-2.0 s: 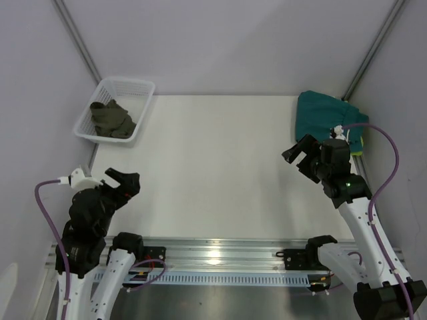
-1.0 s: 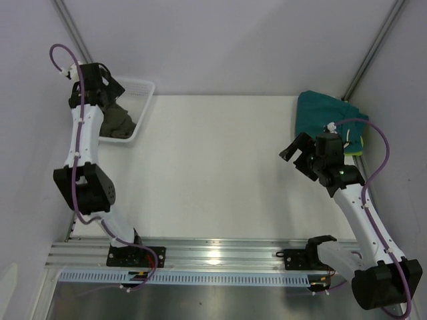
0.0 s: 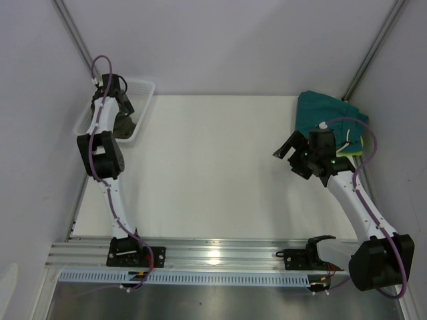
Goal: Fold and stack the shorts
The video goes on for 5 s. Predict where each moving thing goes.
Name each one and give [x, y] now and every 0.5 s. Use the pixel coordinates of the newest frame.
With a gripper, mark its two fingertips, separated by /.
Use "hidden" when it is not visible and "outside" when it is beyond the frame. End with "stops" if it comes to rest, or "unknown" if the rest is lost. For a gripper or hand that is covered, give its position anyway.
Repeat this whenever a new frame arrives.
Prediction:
olive green shorts: [112, 120] [113, 119] [107, 93] [156, 132] [221, 198] [213, 213] [211, 213] [211, 213] [211, 213] [210, 212] [214, 207]
robot's left gripper: [108, 123]/[126, 116] [113, 118]/[113, 118] [102, 76]/[102, 76] [145, 46]/[145, 46] [205, 172]/[205, 172] [178, 212]/[198, 205] [168, 182]/[189, 176] [171, 179]/[193, 172] [174, 177]/[195, 170] [172, 175]/[193, 168] [186, 161]/[204, 158]
robot's right gripper: [275, 154]/[291, 168] [275, 152]/[291, 166] [274, 148]/[290, 162] [273, 129]/[289, 140] [272, 134]/[287, 141] [244, 178]/[259, 182] [225, 187]/[238, 188] [220, 175]/[221, 175] [219, 184]/[229, 183] [221, 188]/[221, 188] [222, 175]/[222, 175]

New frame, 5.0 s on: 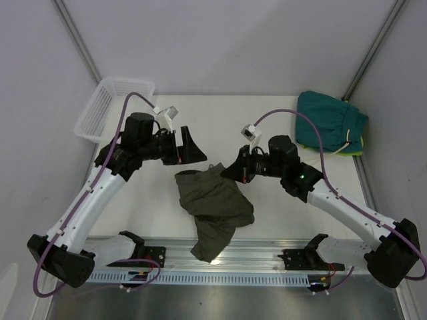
olive green shorts: [215, 207] [218, 205] [220, 205] [221, 204] [219, 195] [209, 190] [204, 183] [197, 181] [195, 180] [196, 173] [205, 128]
robot's left gripper: [188, 159]/[206, 157] [219, 144]/[221, 152] [222, 149]/[218, 159] [223, 159]/[223, 160] [222, 147]/[222, 147] [209, 144]/[209, 144] [197, 135]/[197, 135] [191, 134]/[191, 134] [192, 135]/[192, 135] [188, 126]/[188, 126] [182, 62]/[182, 62]
robot's right gripper: [222, 173]/[222, 173] [219, 169]/[219, 169] [220, 164]/[220, 164] [219, 164]/[219, 164] [234, 167]/[240, 161] [235, 195]/[240, 189] [236, 189]/[236, 189] [230, 183]/[240, 176] [223, 182]/[231, 173] [225, 181]/[225, 181] [258, 87]/[258, 87]

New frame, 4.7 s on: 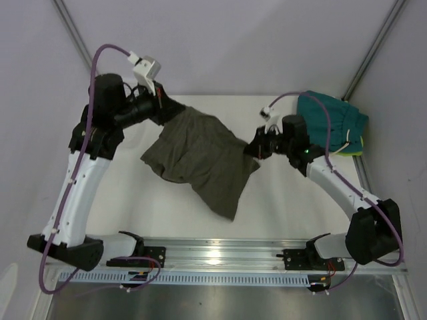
olive green shorts: [202, 155] [207, 108] [204, 178] [197, 185] [193, 182] [192, 180] [195, 162] [200, 121] [213, 125] [221, 150] [211, 107]
robot's left gripper: [184, 105]/[184, 105] [178, 80]/[178, 80] [171, 171]/[171, 171] [163, 169]/[163, 169] [161, 159]/[161, 159] [161, 157]/[161, 157] [160, 147]/[160, 147] [157, 57]/[157, 57] [133, 106]/[133, 106] [158, 76]/[158, 76] [170, 54]/[170, 54]
robot's right gripper: [243, 150]/[243, 150] [262, 99]/[262, 99] [253, 187]/[253, 187] [240, 210]/[251, 204] [237, 223]/[249, 215] [238, 224]/[244, 219] [248, 168]/[248, 168] [276, 75]/[276, 75] [328, 82]/[328, 82] [302, 71]/[302, 71] [286, 55]/[286, 55]

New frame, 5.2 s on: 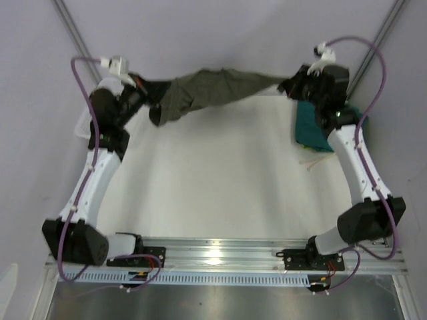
olive green shorts: [207, 91] [225, 169] [232, 184] [234, 185] [234, 185] [234, 185] [234, 185] [235, 184] [237, 178] [240, 164] [234, 158]
robot's left gripper: [169, 81]/[169, 81] [201, 182]/[201, 182] [195, 197]/[203, 207] [176, 185]/[194, 189] [168, 190]/[187, 184] [167, 192]/[186, 184] [168, 198]/[184, 191] [176, 202]/[176, 202] [178, 194]/[178, 194] [183, 159]/[183, 159] [166, 135]/[183, 126]
robot's right gripper: [283, 82]/[283, 82] [292, 152]/[292, 152] [304, 166]/[326, 172] [289, 154]/[309, 160] [246, 155]/[263, 158] [245, 134]/[253, 136] [251, 144]/[259, 145] [256, 144]/[256, 144] [269, 138]/[280, 143] [271, 133]/[288, 140] [258, 151]/[275, 155]

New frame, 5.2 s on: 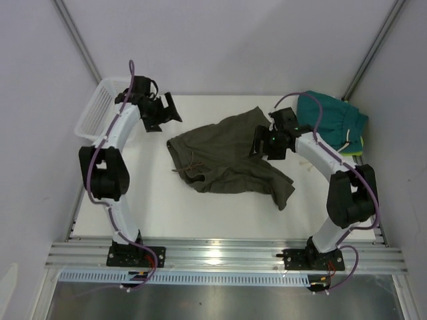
olive green shorts: [232, 157] [232, 157] [232, 157] [232, 157] [232, 159] [233, 165] [233, 169] stops
robot's left gripper: [163, 130]/[182, 121] [192, 172]/[210, 183] [196, 162]/[210, 180] [207, 179]/[210, 185] [200, 198]/[200, 198] [197, 208]/[199, 223] [195, 186]/[204, 208] [219, 169]/[231, 184] [249, 175]/[258, 193] [245, 175]/[256, 193] [243, 178]/[253, 196]
robot's right gripper: [250, 155]/[267, 158] [241, 155]/[257, 159] [239, 161]/[254, 165] [239, 159]/[252, 162] [242, 157]/[254, 160] [242, 156]/[255, 159] [244, 154]/[258, 158] [276, 151]/[287, 155] [286, 171]/[296, 176] [288, 174]/[299, 179] [289, 170]/[297, 173]

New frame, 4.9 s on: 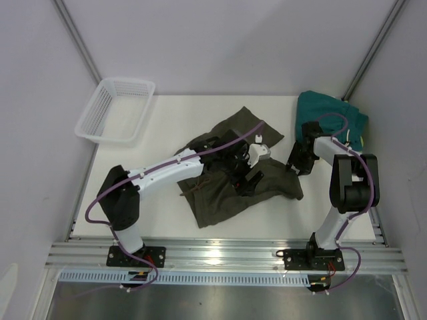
robot's left gripper: [243, 177]/[254, 195] [239, 190]/[248, 207] [238, 204]/[247, 220] [236, 210]/[245, 227] [235, 213]/[243, 230] [234, 213]/[243, 229] [240, 171]/[255, 186] [190, 206]/[208, 203] [189, 219]/[204, 209] [187, 220]/[198, 206] [187, 224]/[199, 210]
robot's right gripper: [288, 170]/[298, 174] [291, 163]/[295, 165] [290, 156]/[295, 157] [288, 154]/[295, 156] [288, 148]/[291, 149] [286, 140]/[295, 142] [296, 143]/[309, 150] [301, 178]/[311, 193] [304, 189]/[310, 202] [305, 188]/[309, 200] [305, 187]/[306, 189]

